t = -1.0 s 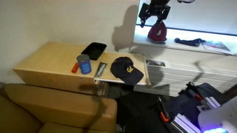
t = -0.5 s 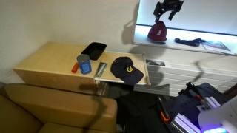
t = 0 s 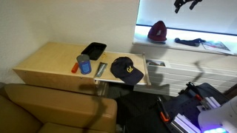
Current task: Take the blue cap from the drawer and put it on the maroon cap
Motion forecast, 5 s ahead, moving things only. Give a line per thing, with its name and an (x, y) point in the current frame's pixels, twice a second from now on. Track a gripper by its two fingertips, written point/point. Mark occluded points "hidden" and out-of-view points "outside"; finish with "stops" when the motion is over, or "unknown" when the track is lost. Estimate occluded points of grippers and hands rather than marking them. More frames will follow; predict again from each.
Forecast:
navy blue baseball cap: (126, 70) (126, 70) (126, 70) (126, 70) (126, 70) (126, 70) (126, 70) (126, 71) (128, 70) (132, 67) (148, 47)
gripper: (190, 8)/(177, 12) (173, 26)/(161, 26) (160, 29)/(148, 29) (151, 59)/(140, 60) (143, 67)/(132, 70) (137, 66)/(127, 69) (133, 64)/(123, 66) (133, 68)/(127, 69) (133, 68)/(132, 68) (138, 64)/(138, 64) (157, 43)/(156, 43)

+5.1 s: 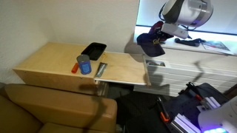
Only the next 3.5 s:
navy blue baseball cap: (150, 44) (157, 36) (172, 18) (169, 21) (158, 25) (156, 28) (158, 31) (160, 31)
gripper: (158, 41)/(157, 41) (166, 33)/(165, 33) (182, 15)/(181, 15) (179, 19)/(179, 18) (163, 21)/(163, 20) (162, 24)/(161, 24) (164, 32)/(163, 31) (171, 31)/(165, 28)

